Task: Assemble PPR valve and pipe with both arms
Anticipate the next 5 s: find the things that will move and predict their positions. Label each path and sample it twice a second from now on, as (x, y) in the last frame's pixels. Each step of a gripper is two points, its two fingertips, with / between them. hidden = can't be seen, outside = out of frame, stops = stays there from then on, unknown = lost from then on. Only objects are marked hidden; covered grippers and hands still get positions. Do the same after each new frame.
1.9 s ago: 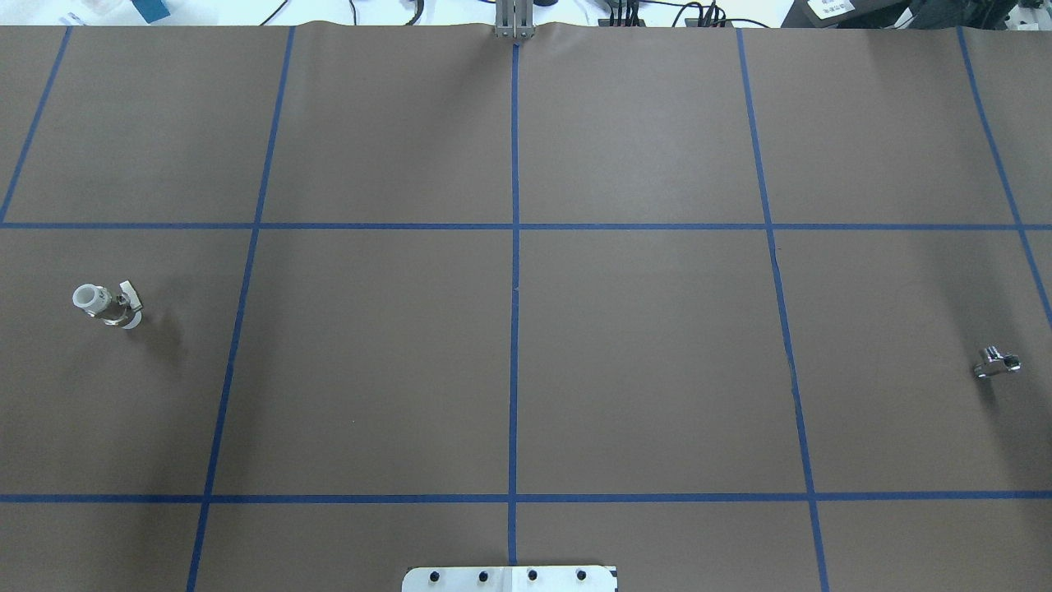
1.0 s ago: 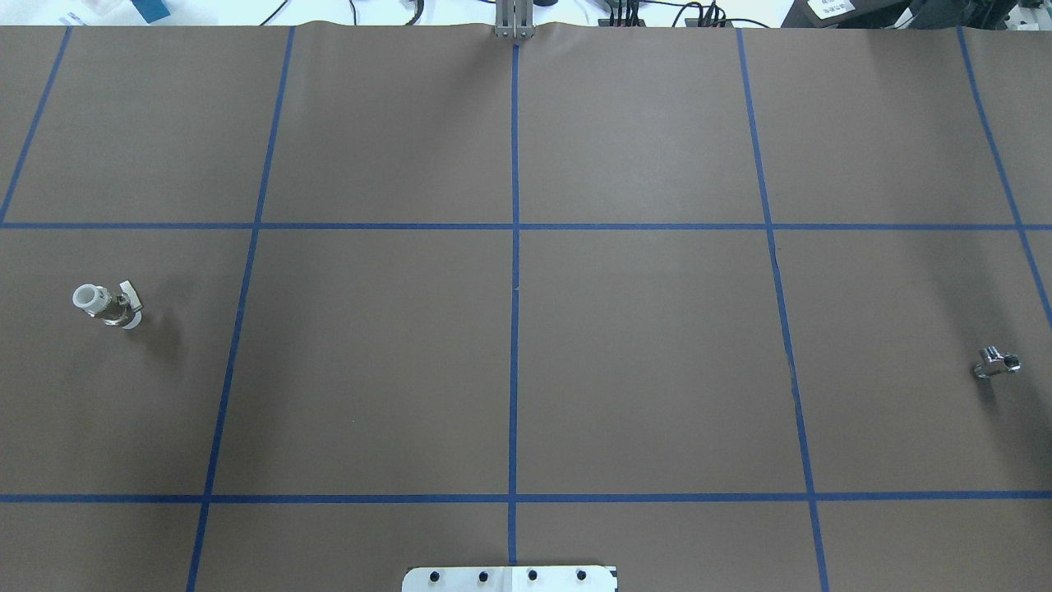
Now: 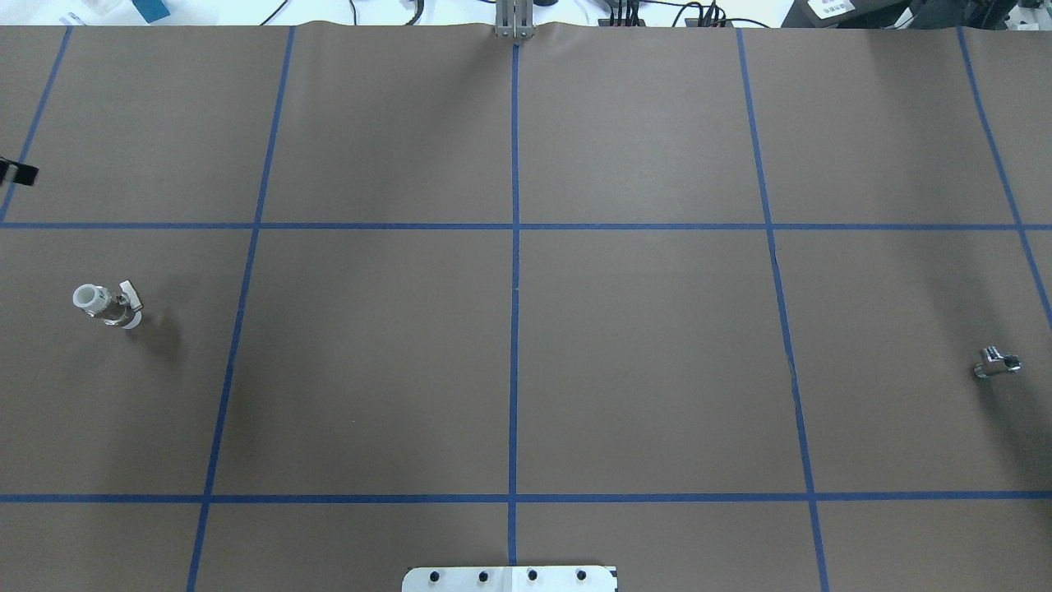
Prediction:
white PPR valve: (108, 306) (108, 306) (108, 306) (108, 306) (108, 306) (108, 306) (127, 299) (160, 284) (255, 285) (404, 306) (486, 316)
robot's left gripper: (9, 166)/(58, 196) (45, 240)/(95, 269) (64, 268)/(114, 296) (77, 280)/(126, 309) (88, 288)/(126, 312) (94, 295)/(126, 315) (100, 298)/(124, 313) (122, 286)/(145, 300) (226, 269)/(251, 280) (396, 308)/(426, 314) (486, 309)/(517, 313)

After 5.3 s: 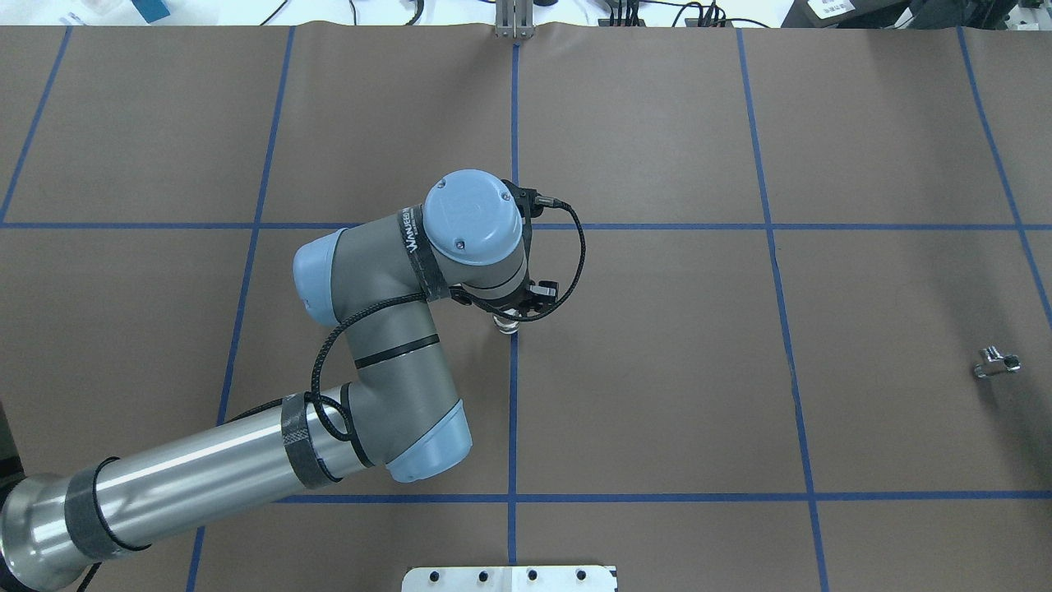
robot's left gripper: (494, 308)/(524, 312) (496, 310)/(527, 314) (495, 320)/(537, 326) (488, 313)/(551, 322) (405, 284)/(472, 302) (160, 175)/(223, 214) outside outside outside stops
robot's right gripper: outside outside outside outside outside outside outside (1002, 302)/outside (979, 339)/(1031, 323) (984, 361)/(1031, 346) (980, 363)/(1008, 353)

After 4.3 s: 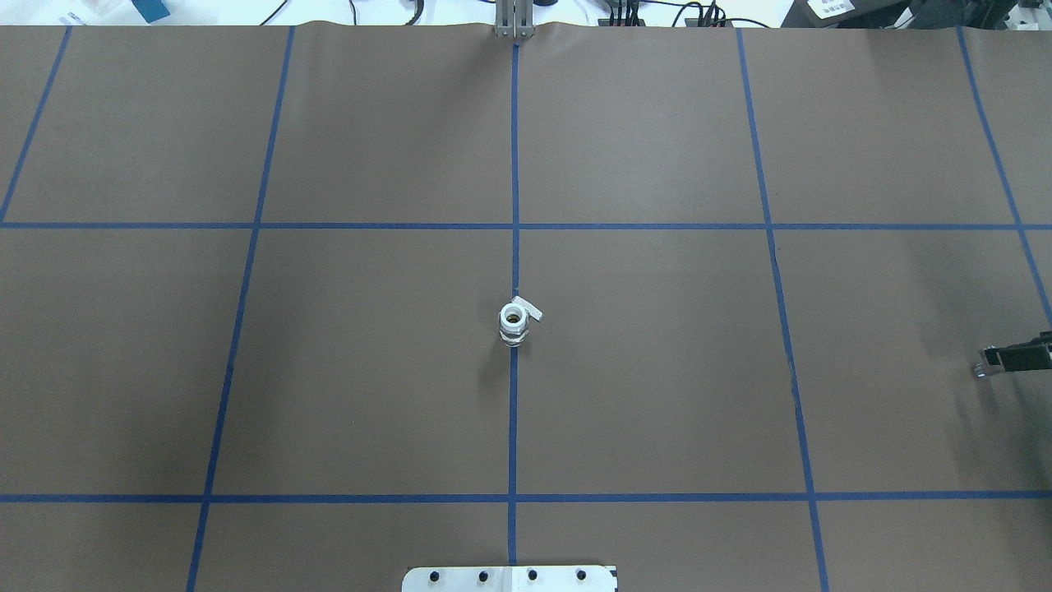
chrome pipe fitting: (996, 363) (996, 363) (996, 363) (995, 363) (987, 358) (968, 344) (907, 293) (821, 236) (661, 226) (559, 234) (531, 268)
robot's right gripper: (984, 356)/(1034, 340) (982, 363)/(1013, 352) (978, 364)/(1006, 354) (980, 364)/(1005, 355) (984, 362)/(999, 356) (953, 338)/(967, 332) (902, 294)/(917, 288) (812, 234)/(828, 231) (650, 216)/(668, 217) (548, 220)/(567, 226) (520, 254)/(539, 261)

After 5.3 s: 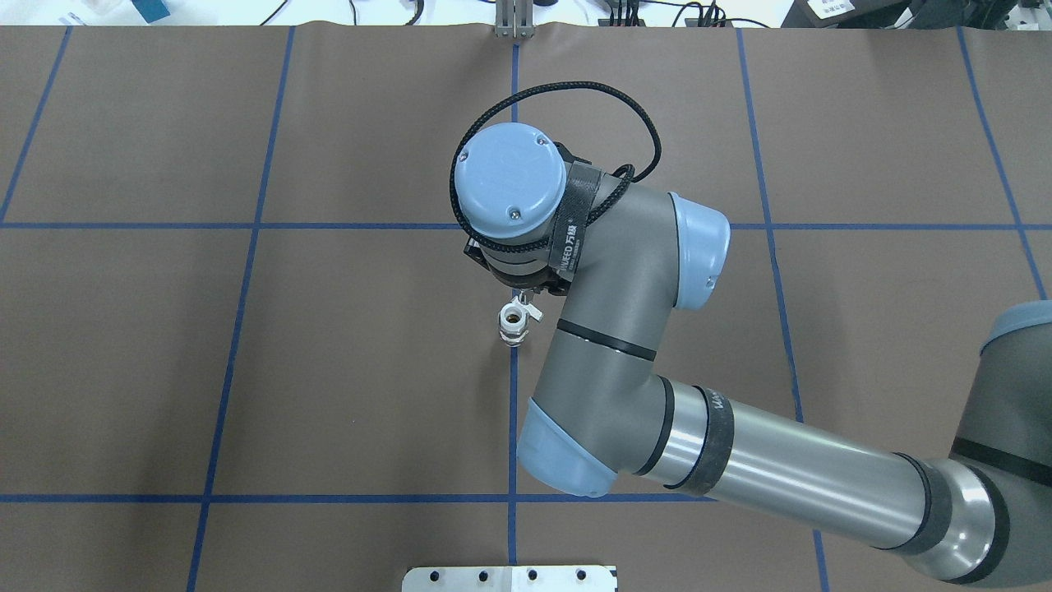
chrome pipe fitting: (523, 291) (519, 299) (516, 308) stops
robot's right gripper: (516, 277)/(535, 283) (510, 284)/(529, 291) (502, 300)/(521, 306) stops

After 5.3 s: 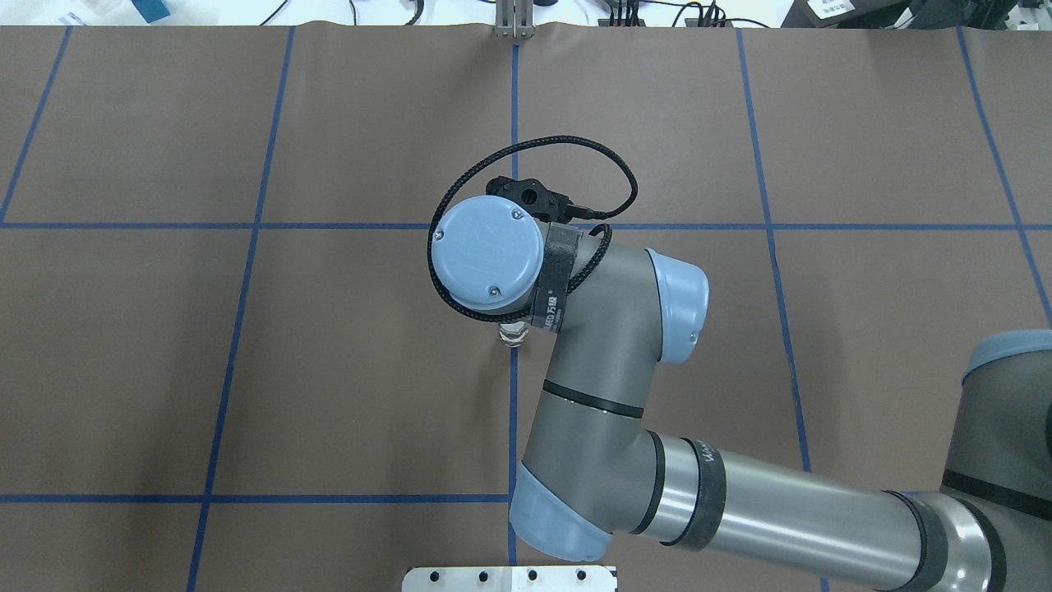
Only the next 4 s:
robot's right gripper: (498, 298)/(521, 305) (476, 290)/(540, 309) (489, 253)/(557, 270) (611, 136)/(684, 148) (858, 108)/(931, 97) outside outside outside outside

